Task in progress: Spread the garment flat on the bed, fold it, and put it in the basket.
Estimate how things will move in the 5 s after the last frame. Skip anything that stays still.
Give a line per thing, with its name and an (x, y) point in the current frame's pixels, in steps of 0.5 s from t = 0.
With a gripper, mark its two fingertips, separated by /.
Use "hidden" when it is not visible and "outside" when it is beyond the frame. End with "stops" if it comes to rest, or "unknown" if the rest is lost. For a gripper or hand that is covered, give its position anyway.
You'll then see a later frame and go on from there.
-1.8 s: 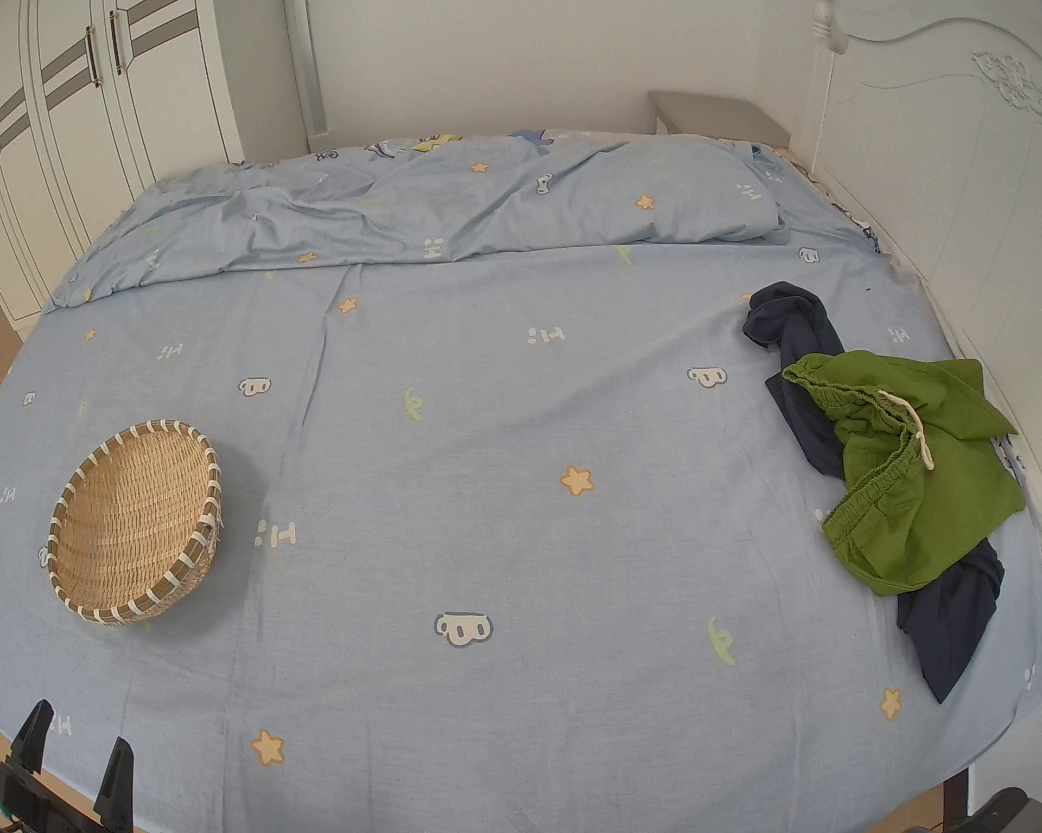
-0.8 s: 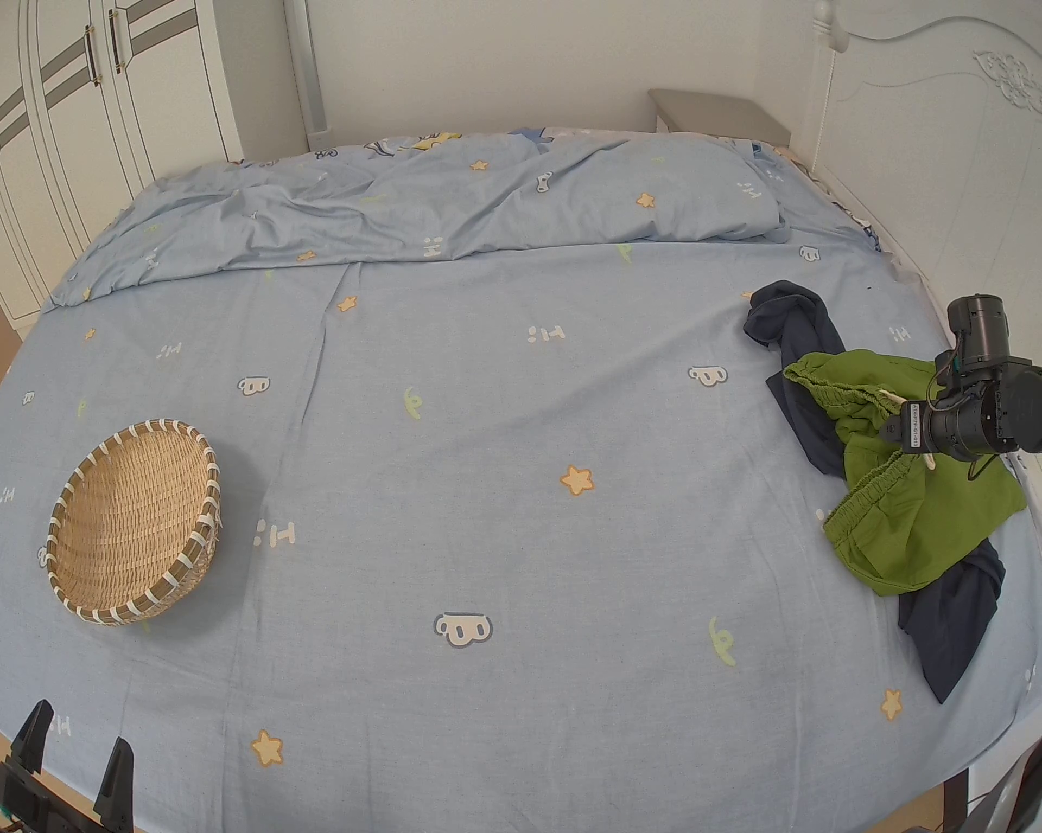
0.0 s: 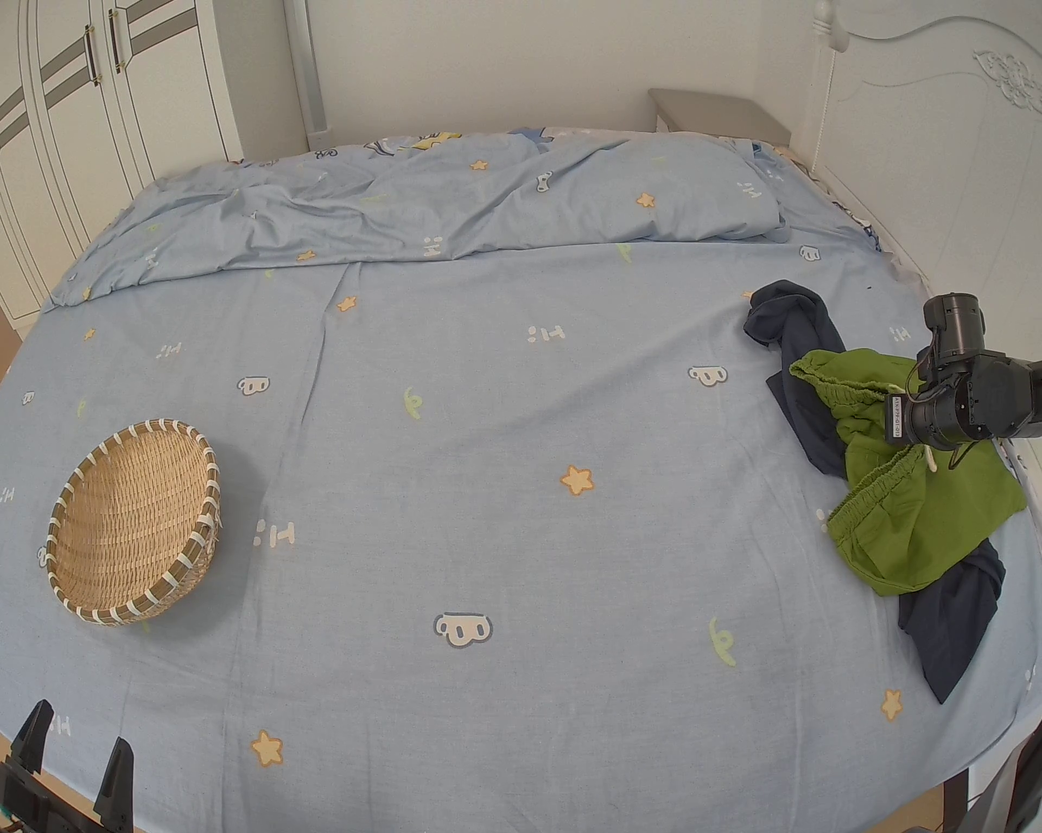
green drawstring shorts: (922, 464) (924, 467) (916, 469) (813, 480) (706, 505) (622, 547) (571, 573) stops
robot's left gripper: (44, 697)/(117, 736) (44, 697)/(117, 736) (44, 697)/(117, 736) (44, 697)/(117, 736) (44, 697)/(117, 736) (44, 697)/(117, 736) (45, 697)/(119, 738) outside/(30, 676) (186, 614)/(219, 628) (315, 680)/(357, 690) (349, 703)/(384, 701)
robot's right gripper: (890, 427)/(908, 426) (887, 435)/(894, 435) (849, 400)/(856, 403) (725, 398)/(734, 402) (490, 338)/(505, 345) (407, 446)/(451, 457) (418, 442)/(522, 470) (559, 420)/(646, 464) (722, 443)/(779, 494) (819, 430)/(853, 483) (842, 428)/(870, 479)

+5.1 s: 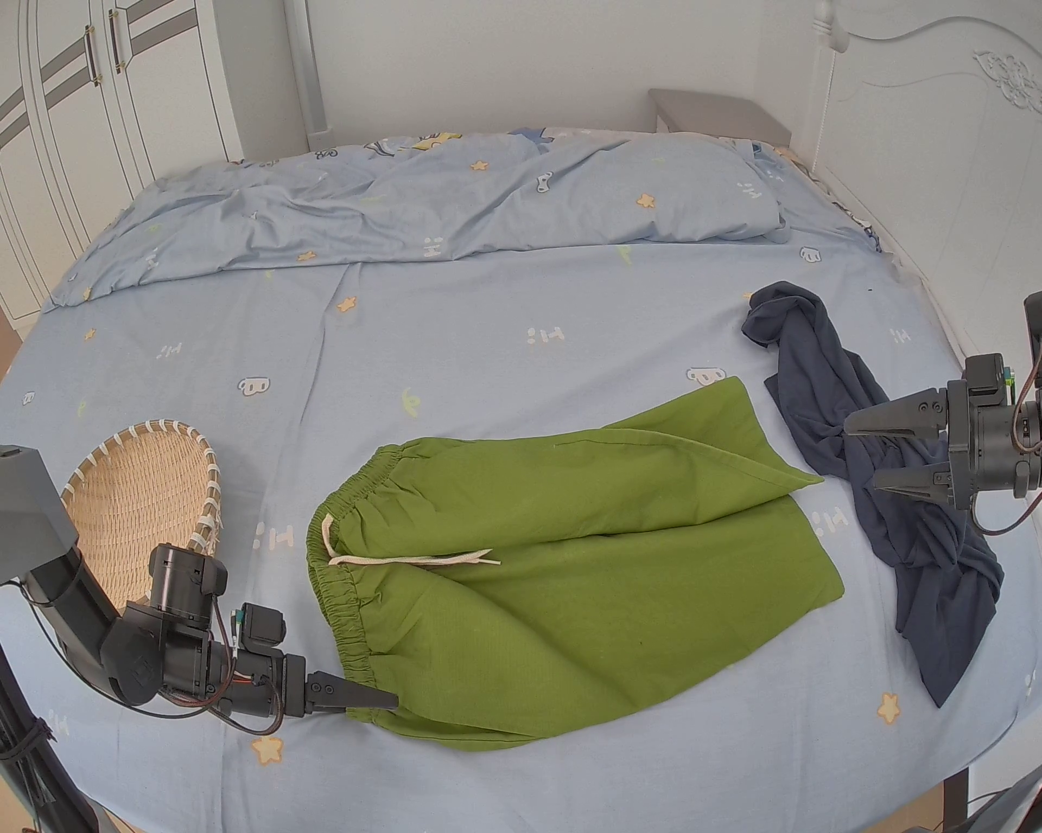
green drawstring shorts: (571, 573) (569, 574) (562, 570) (554, 565) (554, 564) (554, 564) (554, 563) (552, 566) (554, 594) (554, 639) (552, 655)
robot's left gripper: (353, 698)/(388, 695) (368, 692)/(378, 690) (320, 676)/(321, 674) (303, 667)/(305, 665) (300, 662)/(302, 660) (300, 661)/(302, 659) (301, 660)/(302, 658) (298, 666)/(299, 664) (278, 697)/(280, 694) (266, 746)/(269, 744) (261, 776)/(264, 776)
robot's right gripper: (843, 429)/(871, 480) (842, 432)/(870, 483) (840, 504)/(870, 539) (829, 583)/(855, 609) (807, 596)/(831, 624) (791, 598)/(810, 628) (791, 610)/(794, 617) (797, 621)/(798, 624) (822, 653)/(823, 655) (821, 727)/(824, 728) (815, 752)/(818, 753)

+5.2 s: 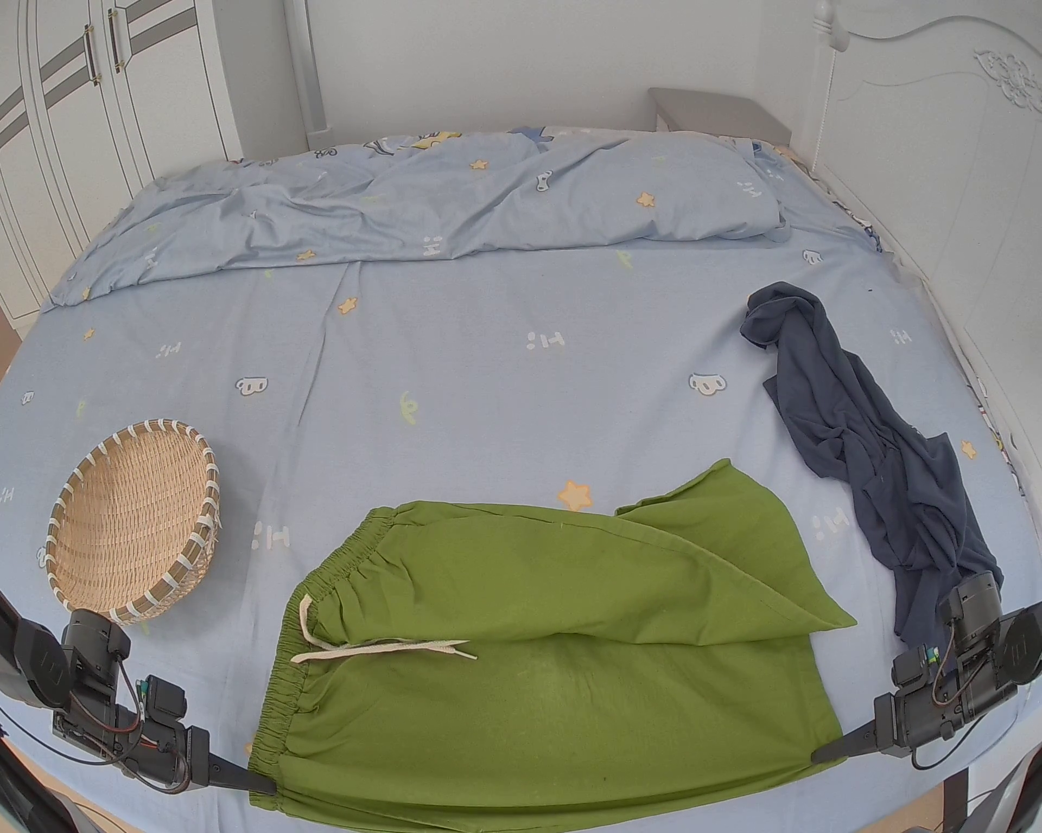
green drawstring shorts: (552, 661) (552, 662) (552, 662) (552, 662) (552, 662) (552, 662) (551, 661) (547, 655) (539, 646) stops
robot's left gripper: (262, 781)/(265, 781) (251, 786)/(284, 782) (227, 748)/(265, 737) (231, 508)/(270, 469) (324, 474)/(368, 432) (353, 521)/(399, 483) (384, 519)/(388, 515) (356, 493)/(360, 489) (332, 473)/(336, 469) stops
robot's right gripper: (813, 756)/(816, 757) (798, 755)/(826, 759) (818, 707)/(850, 709) (874, 512)/(902, 520) (861, 441)/(889, 448) (849, 448)/(877, 454) (844, 455)/(872, 460) (843, 455)/(871, 462) (833, 473)/(864, 482) (811, 509)/(843, 505) (784, 550)/(817, 537)

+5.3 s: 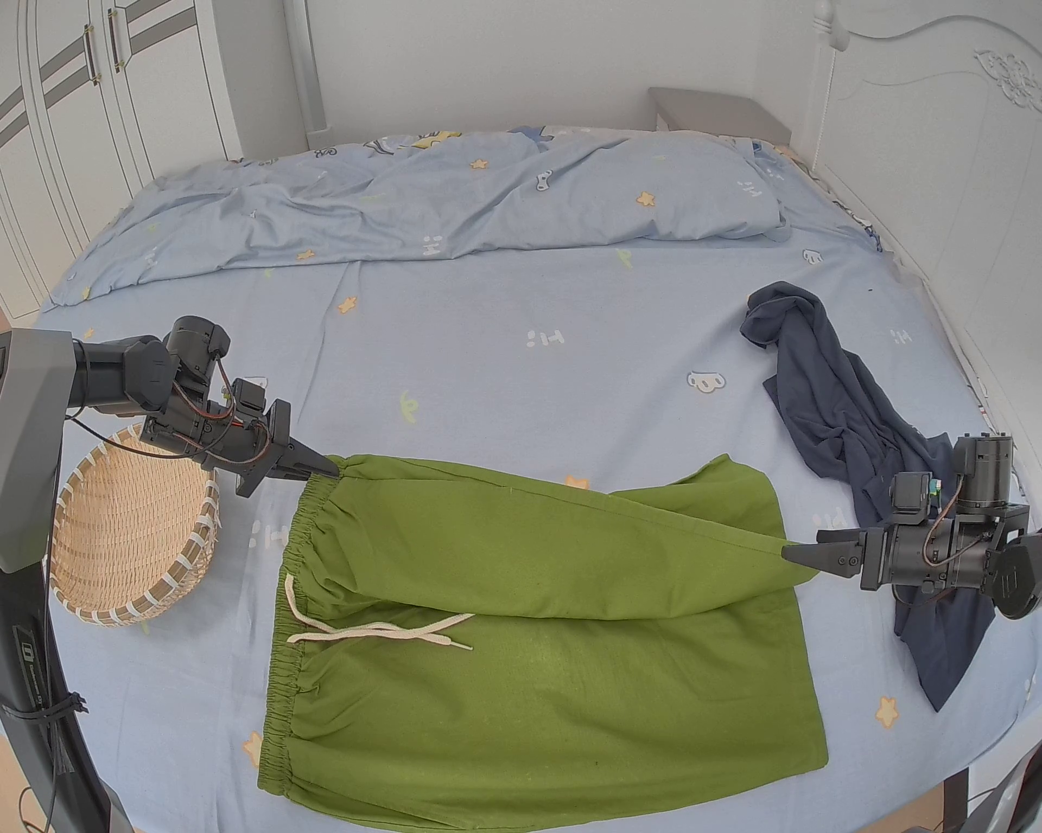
green drawstring shorts: (537, 644) (537, 644) (537, 643) (540, 624) (542, 606) (543, 594) (540, 582) (536, 568) stops
robot's left gripper: (326, 470)/(330, 466) (327, 472)/(331, 468) (326, 471)/(330, 466) (309, 445)/(313, 440) (295, 427)/(298, 423) (290, 422)/(294, 417) (289, 404)/(293, 400) (282, 393)/(285, 389) (279, 392)/(282, 388) (285, 406)/(288, 403) (285, 407)/(288, 404)
robot's right gripper: (780, 553)/(813, 538) (794, 551)/(797, 550) (791, 540)/(794, 539) (798, 442)/(800, 442) (805, 386)/(807, 385) (823, 413)/(824, 411) (778, 338)/(781, 339) (737, 296)/(740, 297) (708, 336)/(712, 337) (698, 385)/(701, 386) (697, 316)/(701, 316)

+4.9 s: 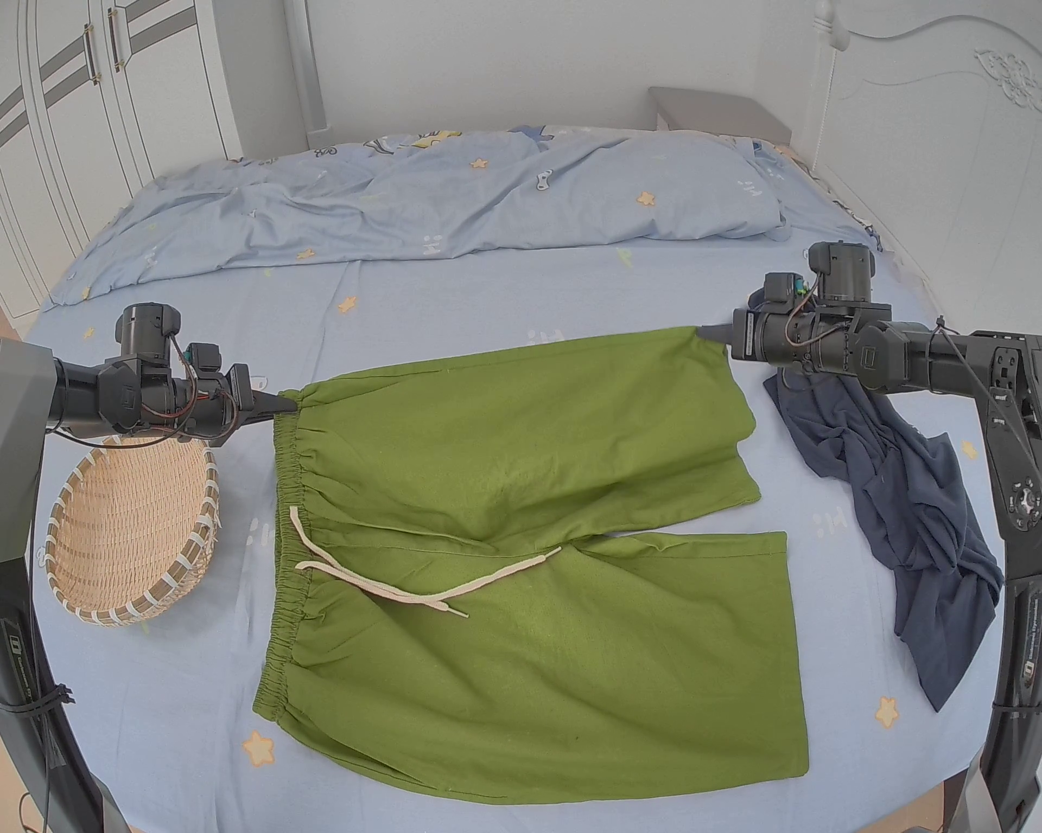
robot's left gripper: (284, 407)/(288, 403) (285, 407)/(288, 404) (270, 414)/(299, 389) (267, 410)/(302, 379) (257, 526)/(292, 487) (251, 697)/(281, 681) (257, 714)/(287, 703) (271, 698)/(285, 692) (264, 709)/(267, 707) (256, 722)/(258, 720) (255, 721)/(258, 719)
robot's right gripper: (696, 333)/(700, 333) (703, 325)/(706, 325) (671, 328)/(720, 328) (688, 339)/(736, 346) (733, 453)/(778, 466) (754, 620)/(797, 624) (763, 640)/(803, 636) (766, 637)/(805, 634) (775, 692)/(814, 688) (759, 756)/(801, 748) (744, 765)/(783, 760)

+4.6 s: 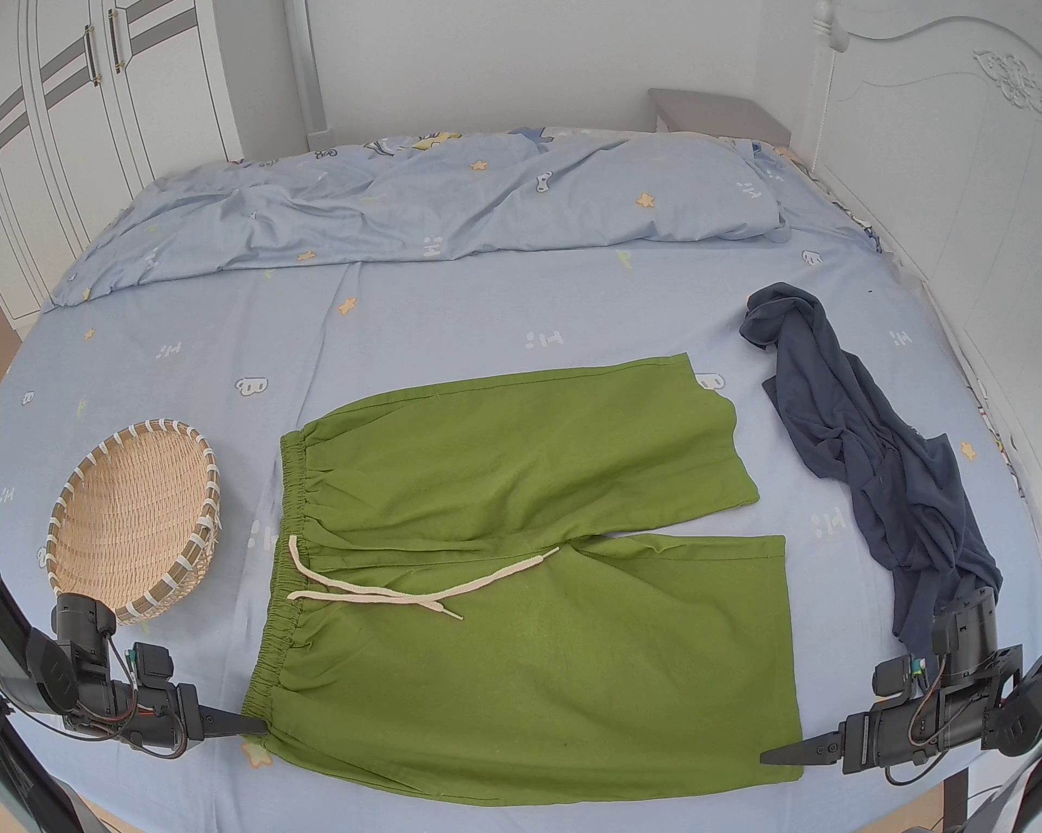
green drawstring shorts: (524, 587) (524, 587) (524, 587) (524, 587) (526, 595) (530, 619) (534, 645) (534, 629) (533, 582) (531, 536) (531, 508)
robot's left gripper: (255, 722)/(258, 721) (255, 720)/(258, 719) (256, 721)/(258, 720) (256, 722)/(258, 720) (247, 717)/(250, 716) (248, 752)/(250, 750) (243, 801)/(246, 799) (226, 771)/(228, 768) (190, 663)/(192, 659) (201, 552)/(203, 547) (221, 508)/(223, 503)
robot's right gripper: (757, 759)/(799, 752) (740, 772)/(774, 767) (742, 774)/(770, 773) (759, 768)/(767, 769) (771, 779)/(774, 780) (811, 817)/(813, 817) (830, 824)/(832, 823) (852, 738)/(853, 738) (850, 530)/(851, 533) (798, 398)/(800, 402) (771, 332)/(773, 336)

